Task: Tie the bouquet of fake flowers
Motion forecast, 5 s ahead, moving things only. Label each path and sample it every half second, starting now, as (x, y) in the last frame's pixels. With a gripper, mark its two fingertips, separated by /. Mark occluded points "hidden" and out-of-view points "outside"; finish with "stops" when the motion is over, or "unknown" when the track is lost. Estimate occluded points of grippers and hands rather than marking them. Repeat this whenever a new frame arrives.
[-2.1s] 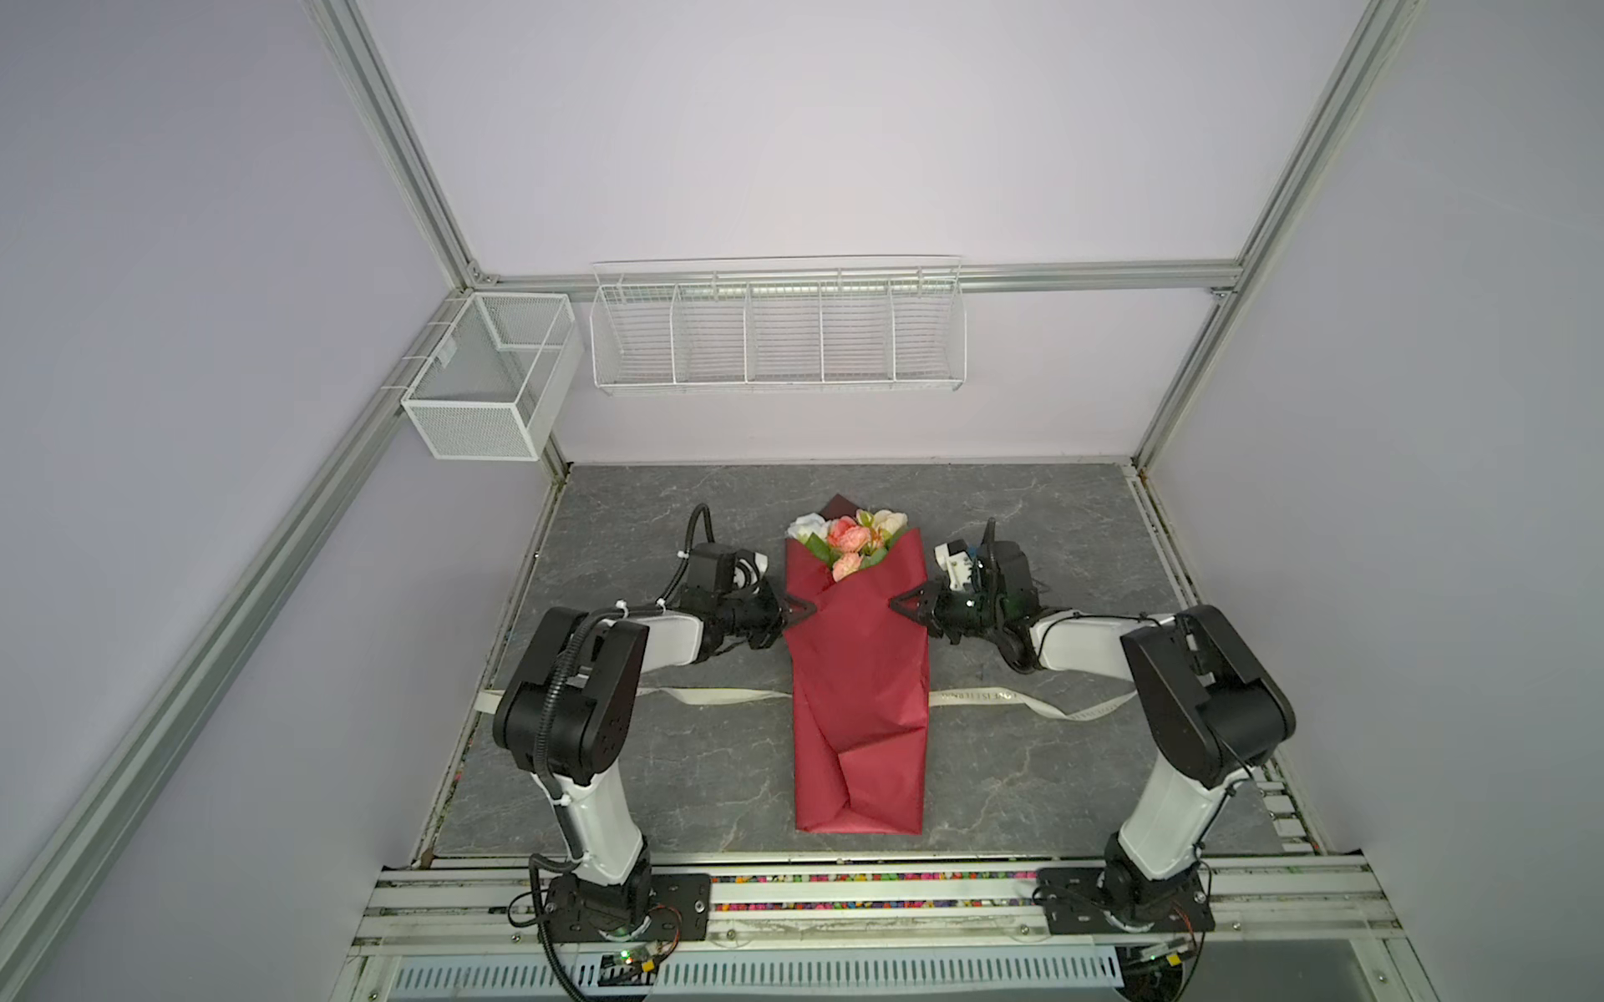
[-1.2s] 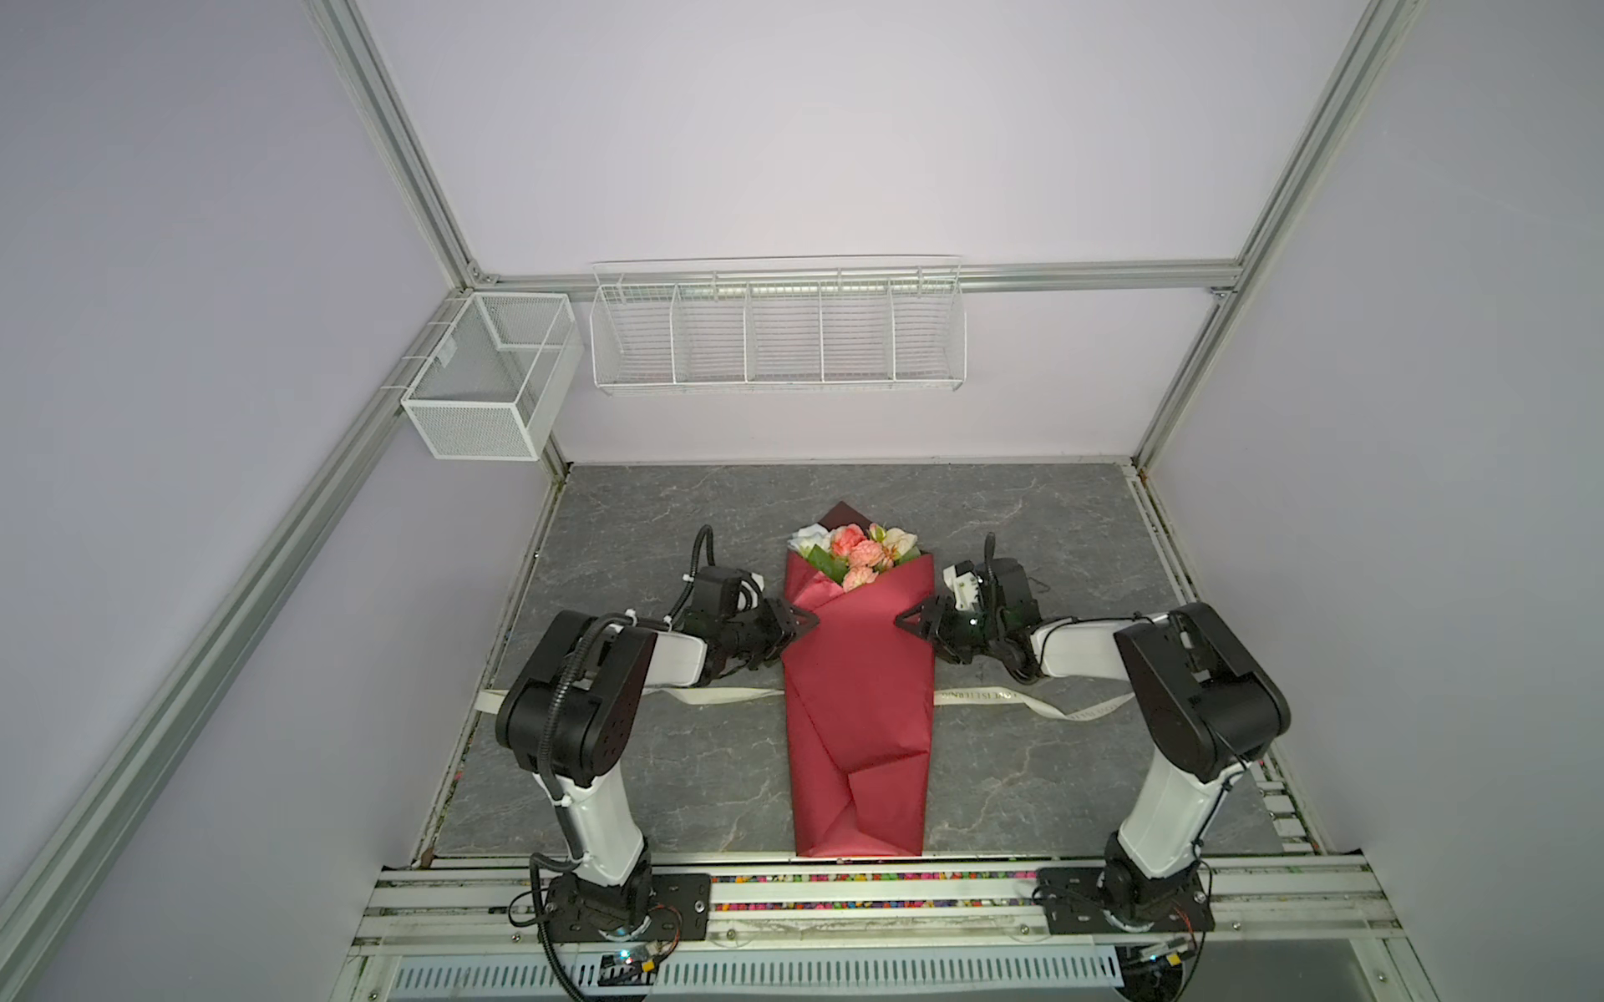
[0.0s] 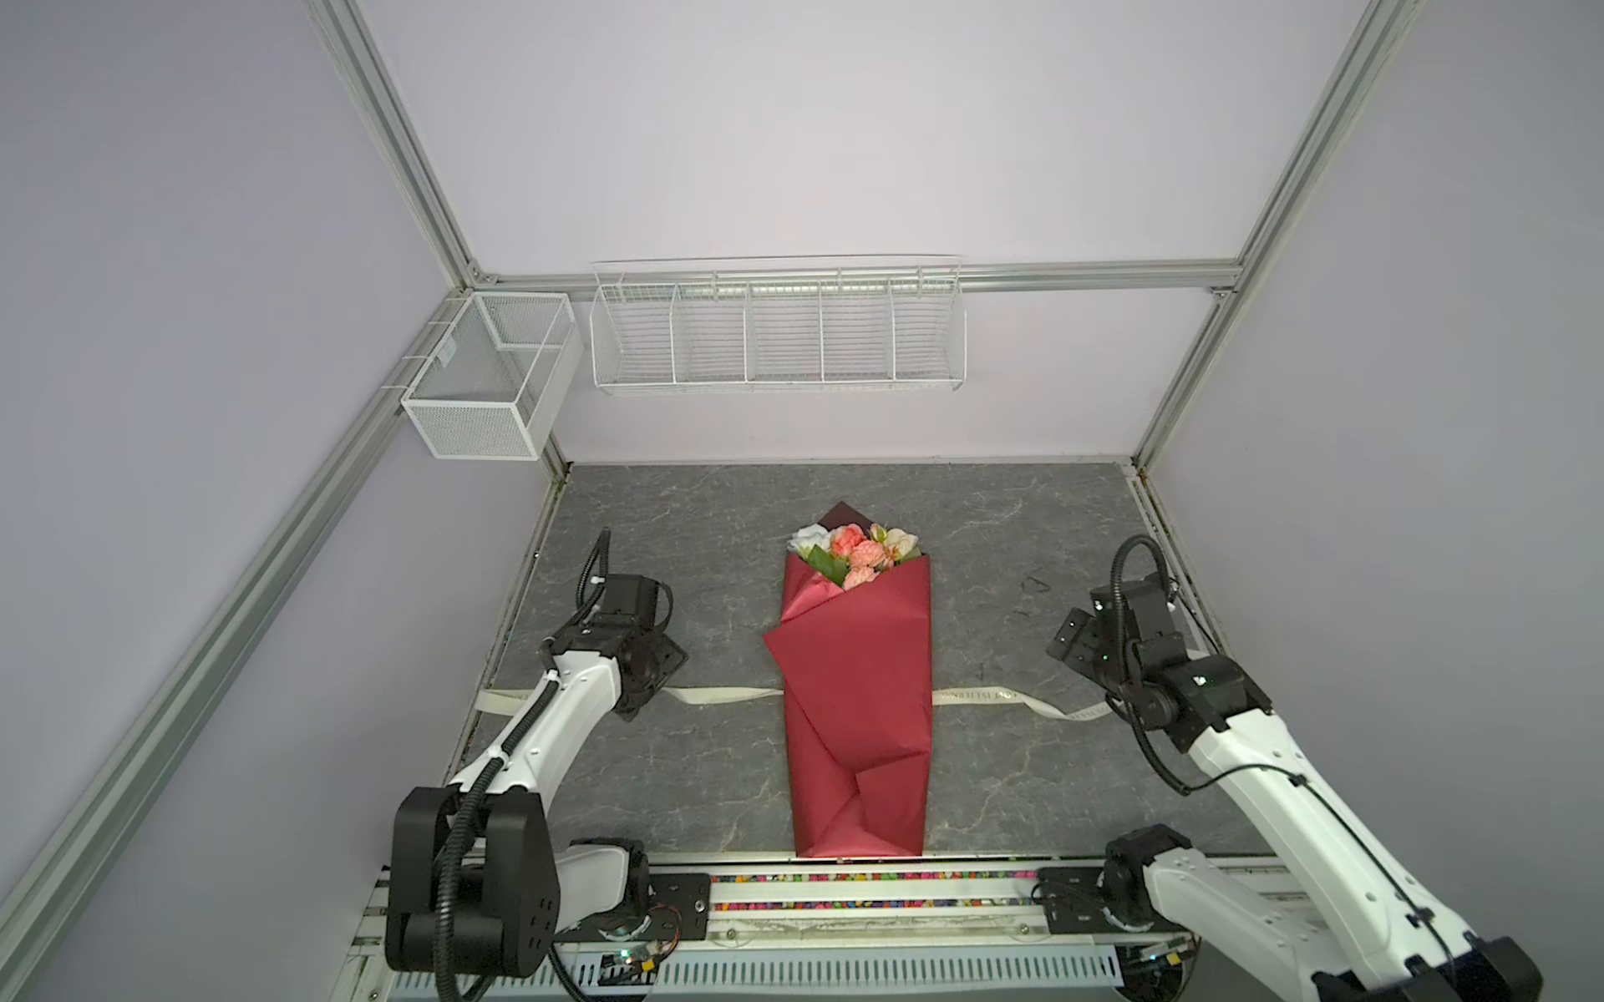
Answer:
cream ribbon: (815, 696) (815, 696) (825, 696) (847, 695) (869, 695) (888, 693) (890, 691) (892, 689) (885, 682) (875, 673) (864, 665)
left gripper: (682, 654)/(667, 674) (677, 664)/(634, 726) (659, 669)/(624, 726) (673, 655)/(649, 695) (686, 640)/(674, 664) (696, 628)/(694, 638) (693, 624)/(690, 634) (690, 620)/(687, 630) (701, 627)/(699, 638) (715, 638)/(714, 650) (727, 647)/(727, 659)
right gripper: (1065, 624)/(1053, 651) (1073, 634)/(1060, 669) (1083, 641)/(1073, 676) (1092, 658)/(1108, 702) (1101, 675)/(1144, 728) (1109, 685)/(1169, 741) (1115, 664)/(1152, 701) (1122, 643)/(1134, 662) (1082, 616)/(1086, 630) (1031, 587)/(1031, 600) (979, 565)/(978, 578)

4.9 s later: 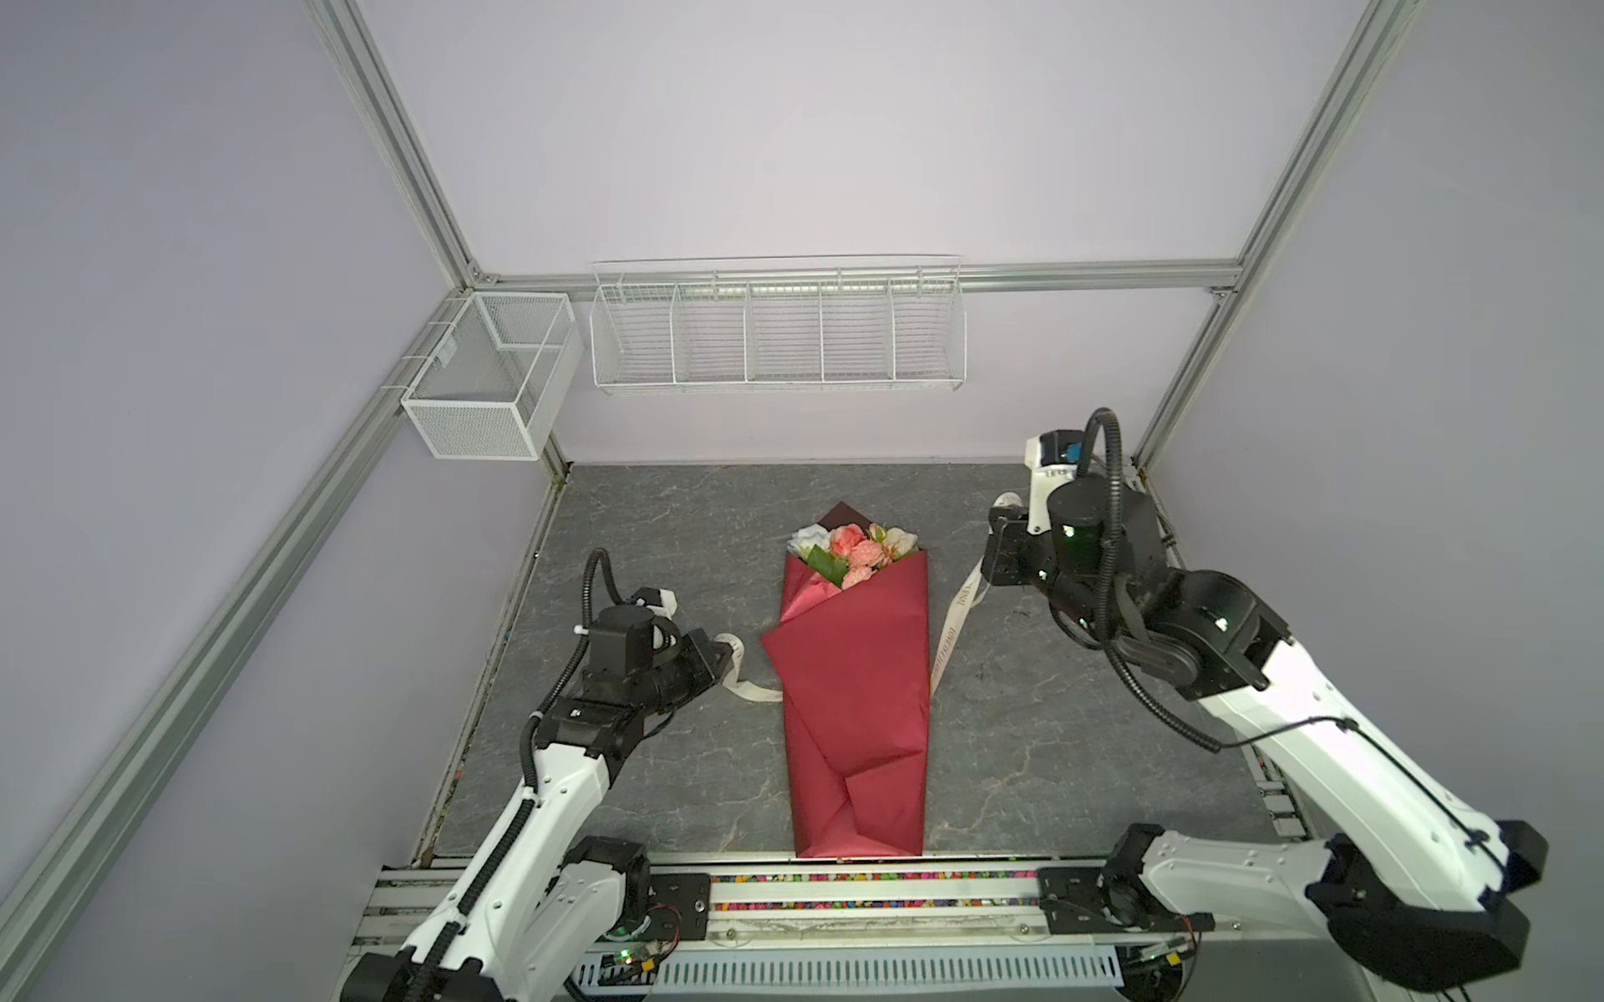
cream ribbon: (867, 666) (850, 659) (812, 659) (792, 661) (803, 667) (800, 671) (793, 677) stops
left gripper: (727, 646)/(727, 659) (729, 649)/(729, 661) (722, 661)/(719, 674) (722, 651)/(719, 664) (777, 635)/(777, 646) (797, 636)/(797, 646) (792, 642)/(792, 652) (787, 646)/(787, 656) (782, 635)/(784, 645) stops
right gripper: (990, 564)/(987, 576) (937, 571)/(940, 584) (734, 611)/(747, 621) (764, 641)/(787, 656) (807, 643)/(821, 658) (804, 662)/(814, 679) (793, 674)/(804, 691) (785, 686)/(799, 701) (773, 685)/(789, 698) stops

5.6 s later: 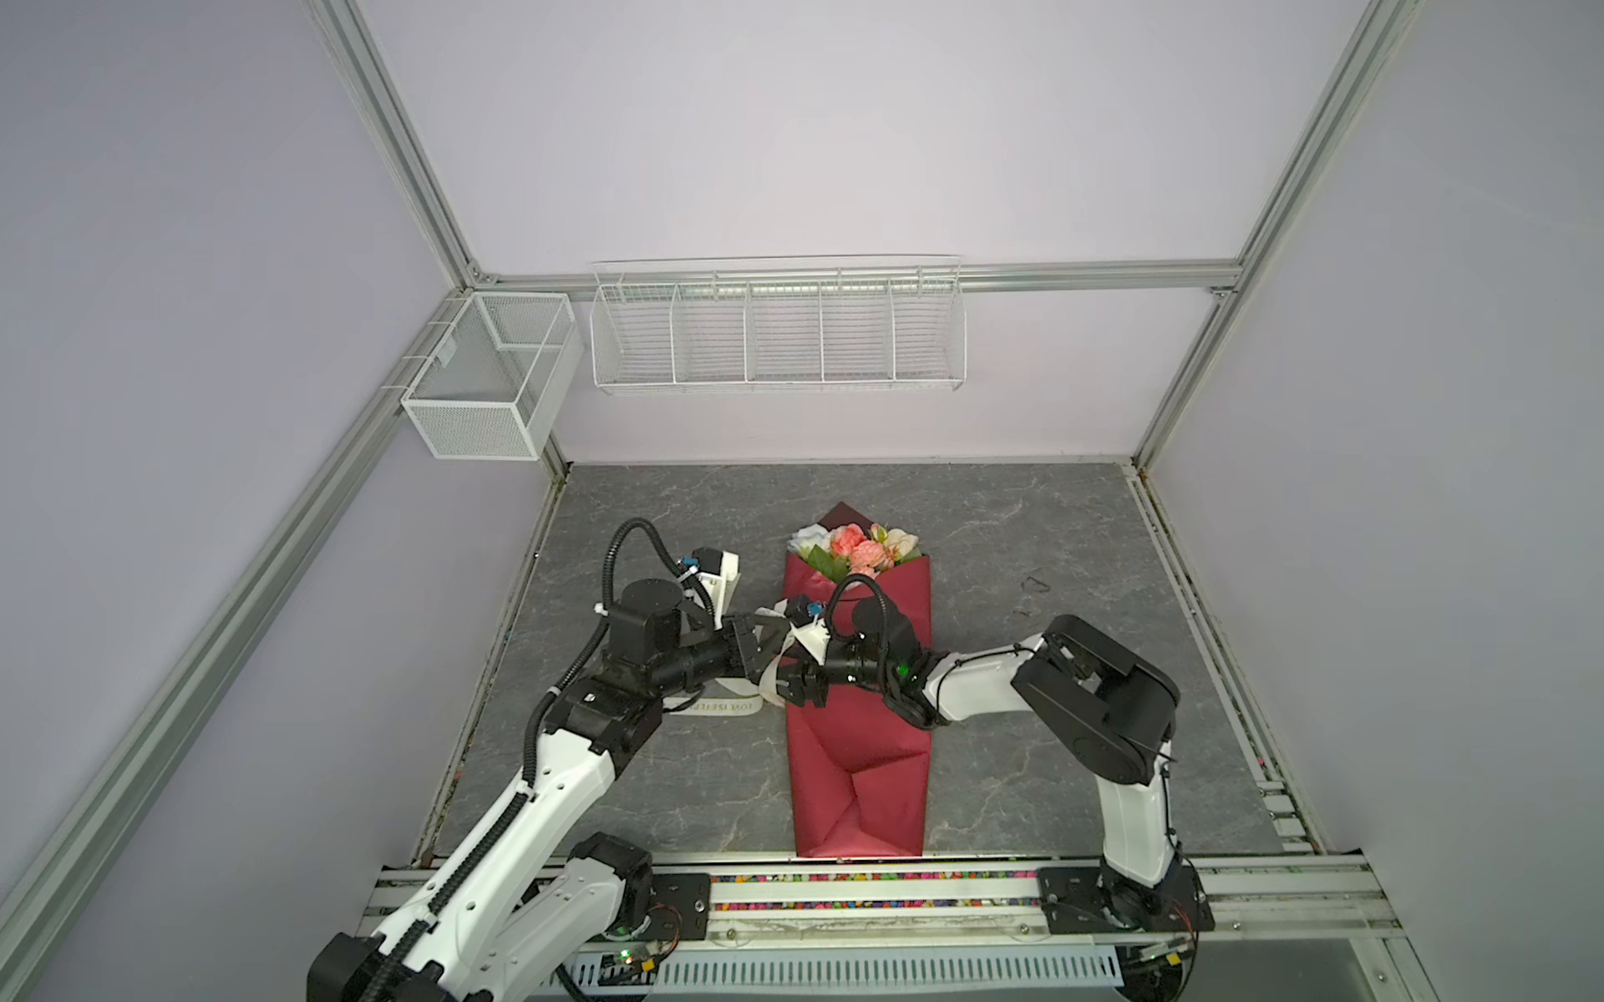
cream ribbon: (779, 674) (777, 669) (777, 669) (791, 662) (817, 656) (849, 651) stops
left gripper: (785, 624)/(787, 634) (779, 621)/(782, 631) (779, 624)/(779, 634) (774, 626)/(774, 636) (794, 635)/(792, 648) (830, 650)/(824, 666) (842, 664)/(831, 683) stops
right gripper: (777, 674)/(782, 694) (785, 659)/(792, 674) (782, 681)/(787, 699) (802, 631)/(808, 645) (849, 601)/(856, 615) (916, 585)/(921, 600) (941, 579)/(946, 594) (936, 578)/(941, 593) (925, 576)/(930, 591) (902, 577)/(907, 592) (877, 586)/(883, 598)

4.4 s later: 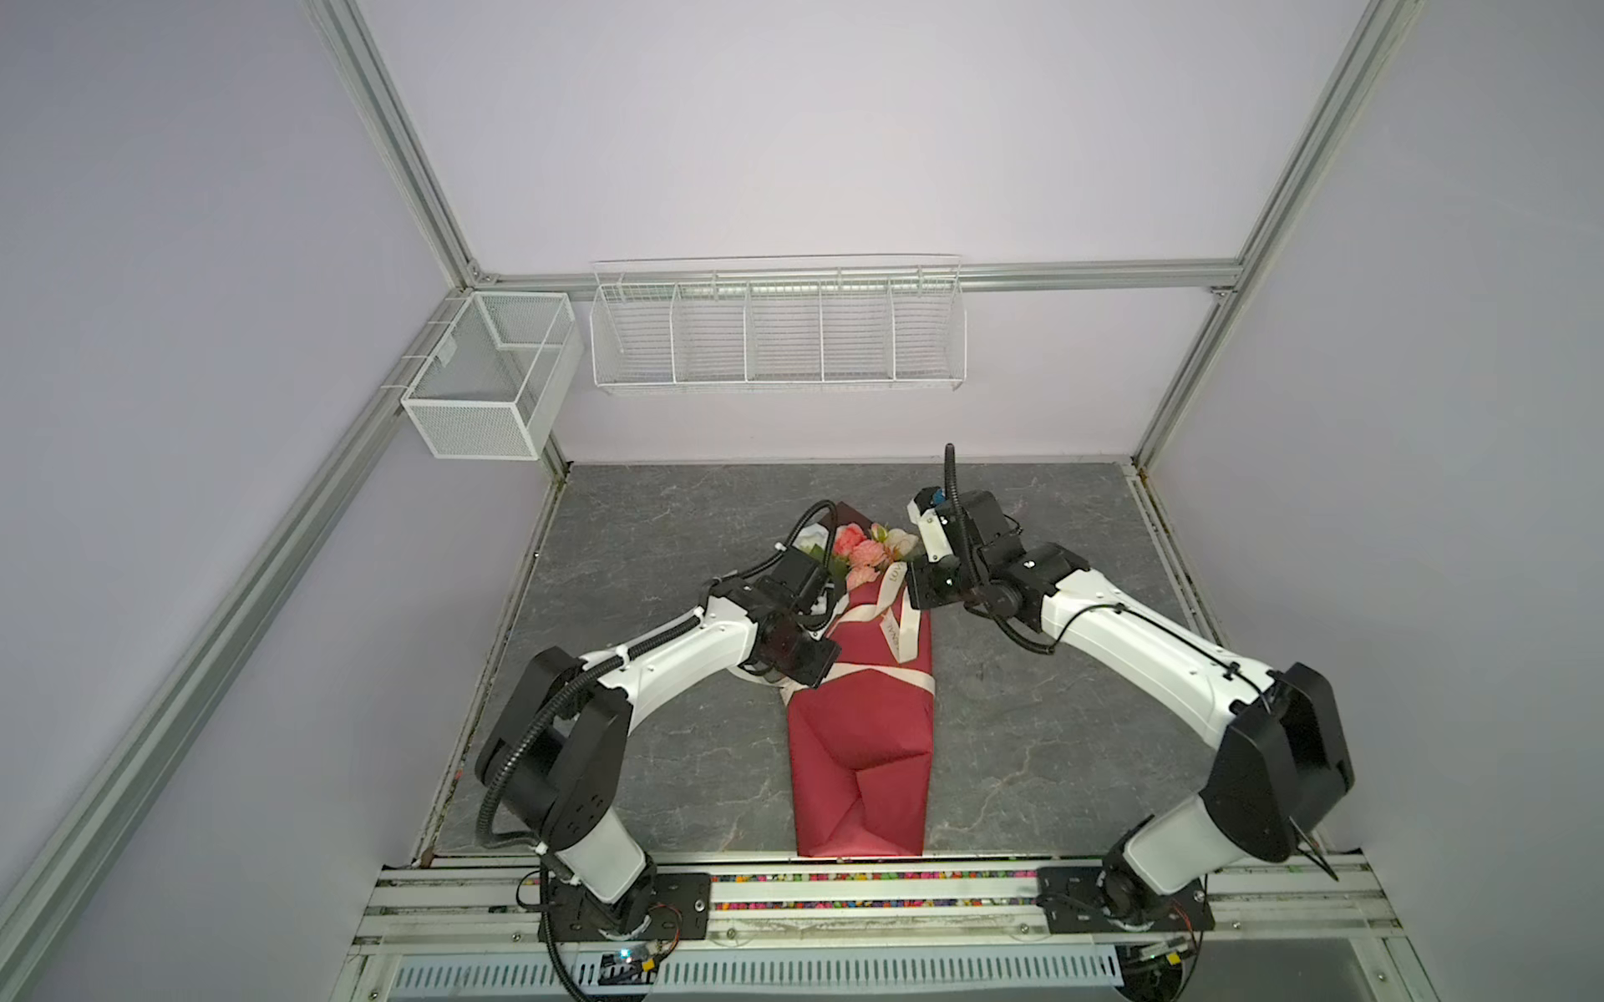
right gripper: (907, 576)/(912, 591) (882, 581)/(887, 594) (857, 604)/(864, 617) (852, 623)/(861, 635) (852, 627)/(863, 640) (869, 629)/(877, 646) (881, 634)/(889, 654) (878, 638)/(893, 658) (876, 642)/(896, 662) (857, 663)/(882, 686) (842, 675)/(865, 698)

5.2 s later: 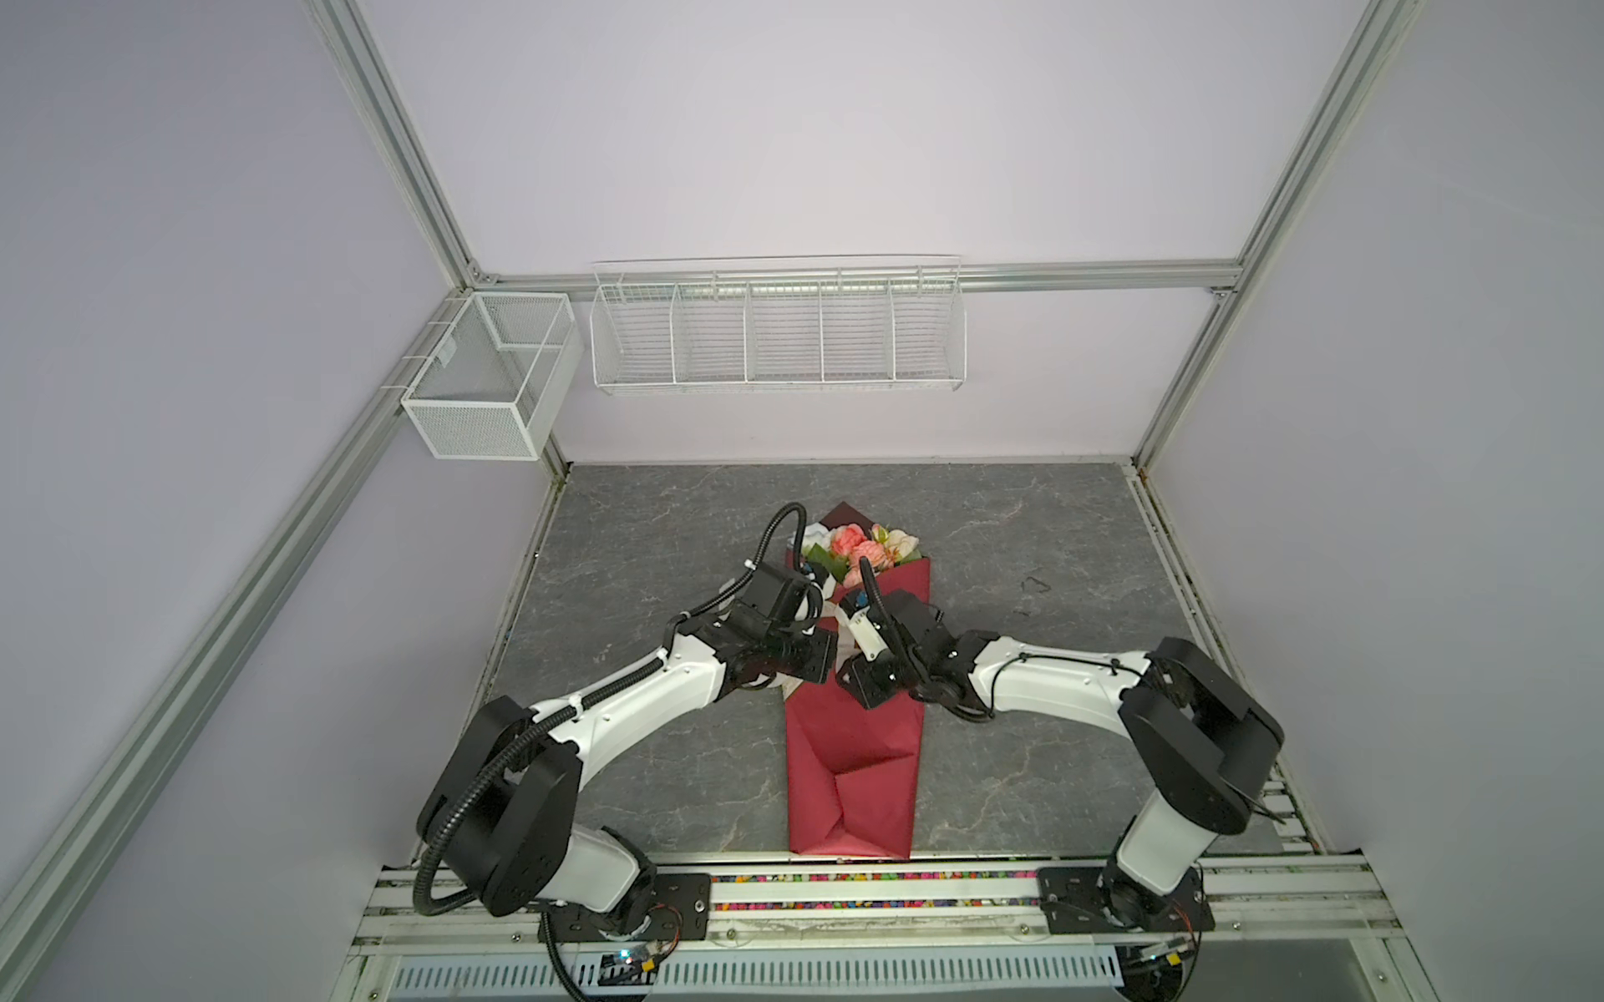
cream ribbon: (840, 659) (851, 668) (862, 676) (846, 676) (842, 676) (852, 676) (863, 679) (864, 684) stops
left gripper: (832, 659)/(822, 679) (831, 664)/(823, 680) (830, 669)/(825, 681) (758, 665)/(751, 676) (734, 660)/(723, 671) (722, 656)/(711, 668) (700, 656)/(693, 668) (701, 669)/(694, 680) stops
right gripper: (840, 674)/(860, 696) (902, 676)/(916, 694) (965, 679)/(972, 691) (965, 670)/(972, 682) (962, 659)/(970, 671) (997, 646)/(1003, 659) (1039, 643)/(1042, 657) (1011, 654)/(1016, 670) (983, 664)/(990, 684) (940, 676)/(947, 693) (936, 670)/(941, 685)

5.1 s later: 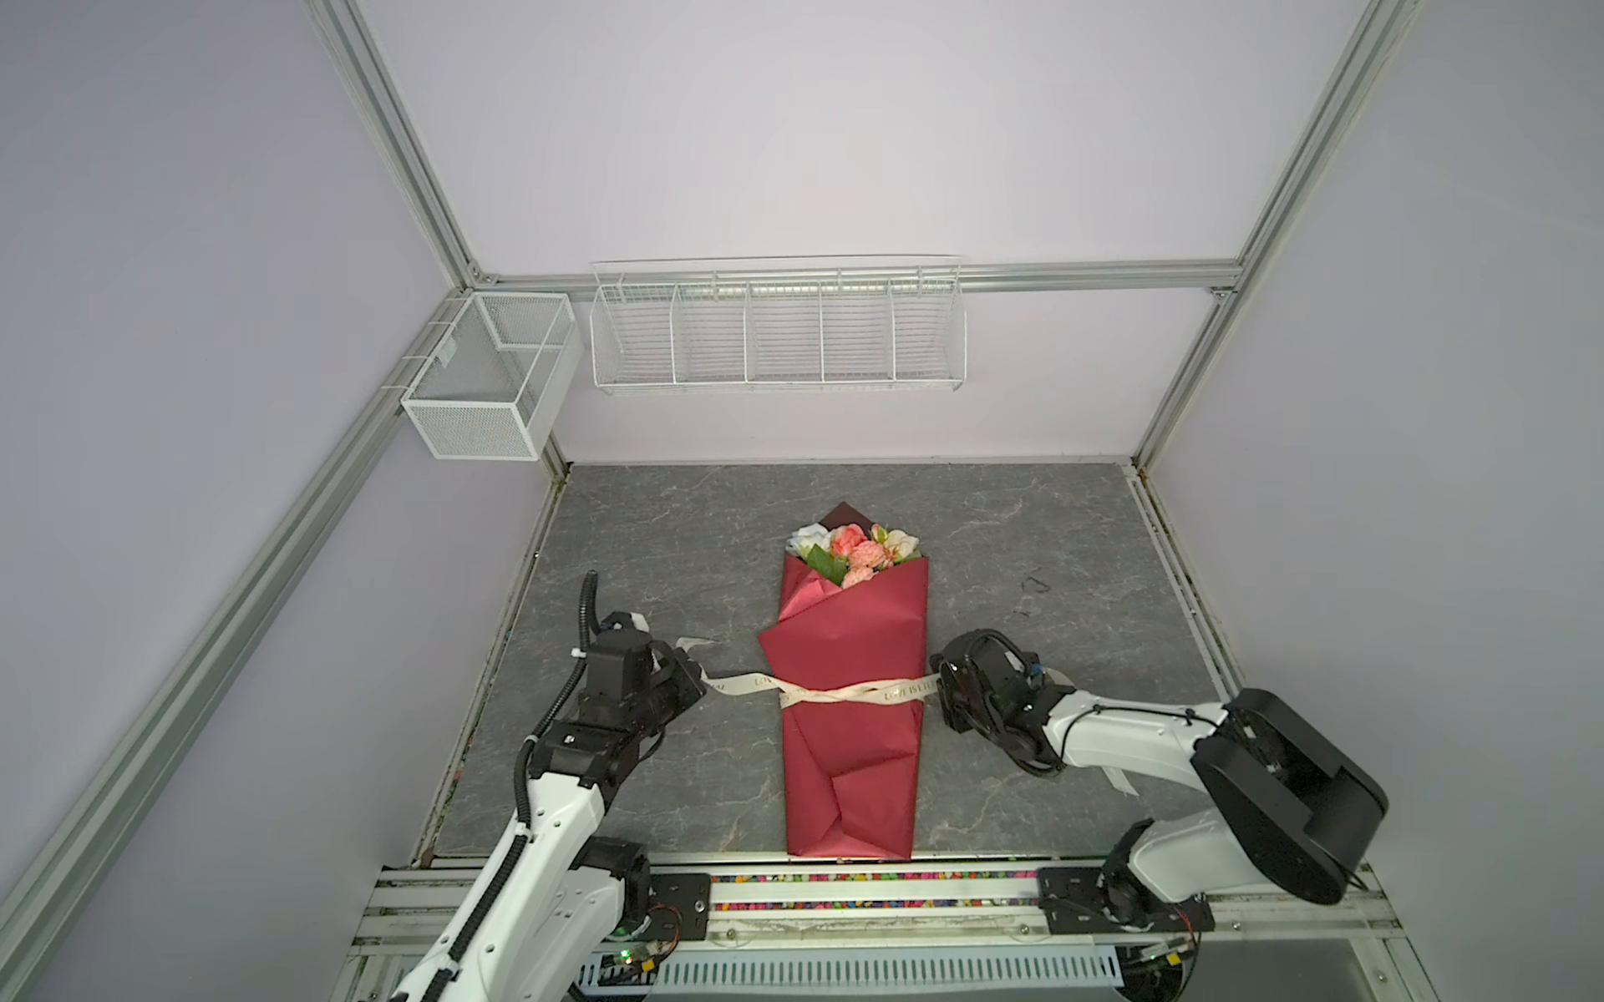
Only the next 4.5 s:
left gripper: (704, 674)/(702, 686) (676, 676)/(672, 689) (647, 678)/(643, 691) (622, 693)/(616, 708) (605, 708)/(599, 724) (594, 712)/(587, 729) (615, 675)/(613, 694) (699, 646)/(714, 673) (747, 668)/(739, 706) (795, 690)/(764, 738)
right gripper: (935, 669)/(940, 684) (954, 665)/(960, 680) (974, 662)/(981, 677) (1024, 665)/(1032, 678) (1043, 660)/(1050, 673) (1053, 653)/(1060, 665) stops

